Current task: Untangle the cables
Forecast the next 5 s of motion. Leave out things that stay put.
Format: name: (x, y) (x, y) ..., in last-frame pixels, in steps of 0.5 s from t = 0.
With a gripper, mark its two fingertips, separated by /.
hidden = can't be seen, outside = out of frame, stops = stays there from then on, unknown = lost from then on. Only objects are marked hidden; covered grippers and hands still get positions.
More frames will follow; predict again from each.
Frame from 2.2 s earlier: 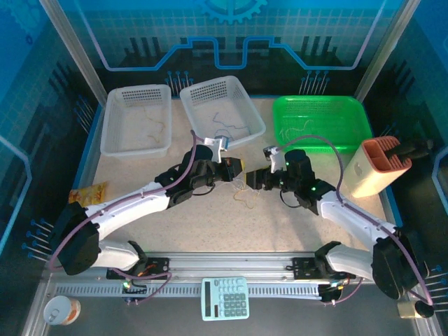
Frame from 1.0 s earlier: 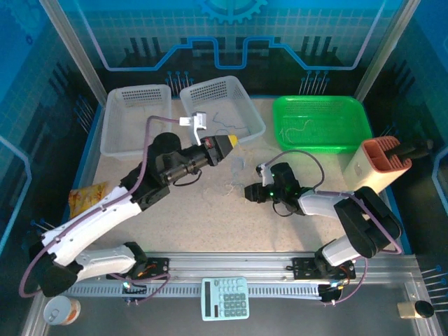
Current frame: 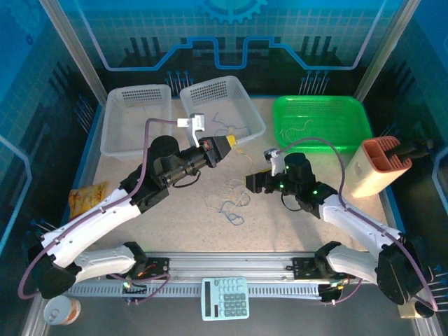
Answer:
yellow cable: (240, 147) (241, 133) (203, 107) (143, 85) (131, 101) (134, 120) (139, 131) (141, 134) stops
white cable: (226, 193) (226, 193) (226, 193) (226, 193) (226, 193) (226, 193) (226, 193) (226, 193) (226, 193) (227, 192) (231, 184)
robot's left gripper: (233, 138)/(233, 138) (232, 122)/(232, 122) (191, 77)/(192, 77) (135, 59)/(135, 59) (120, 68)/(121, 68) (118, 81)/(118, 81) (118, 106)/(137, 94) (131, 100)/(152, 87) (178, 156)/(197, 150) (187, 180)/(208, 175) (187, 180)/(208, 175)
robot's right gripper: (245, 178)/(258, 174) (245, 177)/(255, 174) (247, 182)/(259, 179) (251, 180)/(264, 176) (250, 181)/(263, 176) (252, 183)/(265, 178) (254, 181)/(267, 177) (256, 178)/(271, 176) (257, 189)/(272, 190) (249, 198)/(263, 200) (248, 197)/(248, 197)

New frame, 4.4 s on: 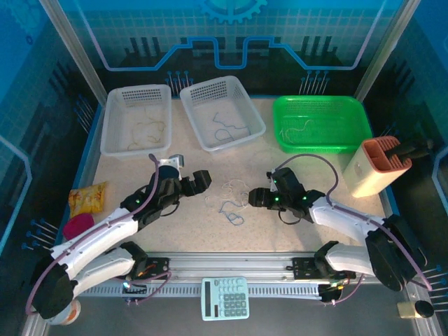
white cable: (226, 193) (230, 186) (235, 178) (238, 172) (236, 169) (236, 167) (236, 162) (236, 154) (234, 135) (241, 136) (302, 102)
robot's left gripper: (187, 179)/(208, 175) (187, 180)/(208, 175) (188, 178)/(208, 173) (196, 176)/(214, 171) (212, 169)/(226, 170) (210, 167)/(225, 168) (217, 170)/(233, 172) (229, 171)/(240, 173) (231, 171)/(240, 173) (228, 172)/(238, 174) (218, 165)/(232, 168)
robot's right gripper: (251, 198)/(265, 199) (248, 199)/(250, 199) (242, 170)/(242, 170) (243, 160)/(243, 160) (243, 160)/(243, 160) (243, 156)/(243, 156) (243, 155)/(244, 154) (243, 145)/(243, 145) (245, 129)/(245, 129) (256, 114)/(256, 113) (307, 86)/(308, 87)

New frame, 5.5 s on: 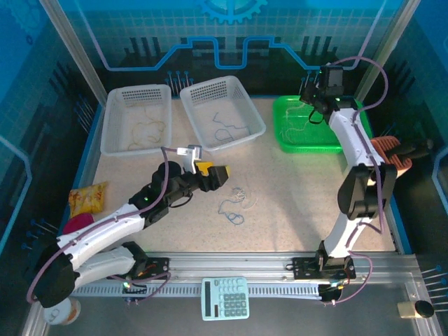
blue cable: (232, 210) (232, 210) (232, 210) (232, 210) (232, 210) (232, 210) (232, 210) (232, 202) (233, 184) (233, 171) (231, 165)
white cable: (297, 119) (301, 127) (302, 131) stops
white cable: (242, 198) (242, 198) (242, 198) (242, 198) (242, 198) (242, 198) (242, 198) (240, 199) (233, 200) (228, 201) (225, 202)
robot's left gripper: (213, 164)/(228, 167) (211, 165)/(227, 168) (206, 167)/(224, 169) (201, 172)/(220, 173) (200, 175)/(219, 175) (200, 176)/(219, 175) (200, 176)/(219, 175) (201, 175)/(219, 176) (210, 169)/(225, 177) (218, 160)/(231, 172) (231, 163)/(240, 170)
robot's right gripper: (310, 93)/(310, 93) (299, 96)/(312, 102) (266, 119)/(279, 121) (249, 197)/(261, 194) (239, 216)/(248, 213) (234, 215)/(242, 212) (234, 215)/(239, 214) (231, 201)/(231, 201) (233, 168)/(233, 167) (234, 151)/(235, 151) (234, 147)/(235, 147)

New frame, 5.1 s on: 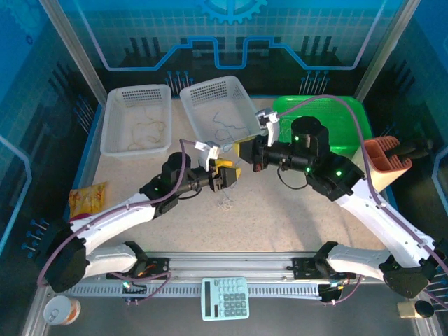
blue cable: (231, 165) (238, 157) (244, 151) (237, 144) (235, 129) (238, 121) (240, 120) (238, 113) (236, 103) (233, 102) (230, 110)
white cable: (225, 202) (240, 197) (241, 189) (248, 173) (233, 155) (234, 149) (242, 159) (246, 164) (248, 167) (253, 170) (260, 173)
robot's left gripper: (232, 164)/(240, 169) (236, 171)/(237, 172) (236, 158)/(236, 158) (230, 129)/(230, 129) (227, 114)/(227, 114) (228, 106)/(228, 106) (226, 102)/(226, 102) (226, 102)/(226, 102) (226, 101)/(226, 101) (212, 66)/(212, 66) (215, 81)/(215, 81)
robot's right gripper: (235, 145)/(235, 145) (245, 114)/(246, 114) (253, 112)/(253, 111) (249, 139)/(249, 139) (252, 153)/(265, 151) (258, 168)/(273, 166) (253, 174)/(267, 170) (244, 163)/(255, 158) (246, 161)/(246, 161) (256, 186)/(257, 186) (265, 188)/(266, 188)

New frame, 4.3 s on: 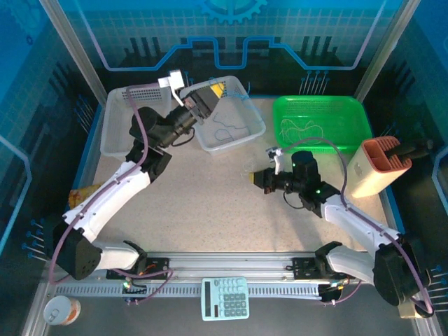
blue cable: (234, 98) (231, 106) (228, 114) stops
white cable: (249, 168) (256, 172) (264, 175) (265, 175) (263, 170) (259, 159) (255, 149) (253, 144) (253, 147) (250, 157) (248, 165)
robot's left gripper: (221, 85)/(221, 85) (214, 68)/(215, 68) (206, 88)/(217, 84) (195, 89)/(214, 83) (210, 138)/(224, 134) (227, 153)/(233, 148) (237, 156)/(240, 153) (243, 158)/(246, 157) (245, 156)/(246, 155) (245, 157)/(245, 157) (241, 162)/(241, 162)
robot's right gripper: (250, 175)/(250, 175) (262, 186)/(262, 186) (266, 185)/(266, 185) (265, 183)/(266, 183) (262, 176)/(263, 175) (255, 159)/(256, 159) (254, 150)/(254, 150) (254, 150)/(254, 150) (254, 151)/(254, 151) (254, 158)/(261, 157) (261, 160)/(271, 159)

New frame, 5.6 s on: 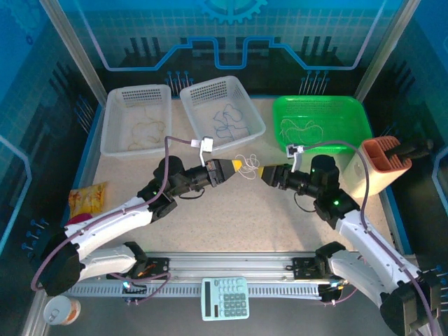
white cable: (248, 165) (248, 165) (248, 163) (248, 161) (246, 160) (244, 157) (244, 156) (249, 162) (250, 164) (247, 169) (242, 165)
robot's left gripper: (241, 163)/(241, 163) (241, 161)/(241, 161) (242, 160)/(242, 161) (242, 152)/(242, 152) (241, 153)/(241, 153) (238, 147)/(238, 147) (243, 156)/(243, 156) (247, 158)/(247, 158) (248, 158)/(248, 158) (236, 162)/(236, 162) (225, 170)/(225, 170)
robot's right gripper: (259, 168)/(265, 167) (256, 166)/(261, 165) (258, 162)/(259, 162) (261, 171)/(261, 171) (259, 173)/(261, 173) (265, 173)/(274, 173) (268, 168)/(279, 163) (259, 172)/(267, 165) (252, 169)/(257, 165) (273, 159)/(273, 159) (281, 152)/(281, 152)

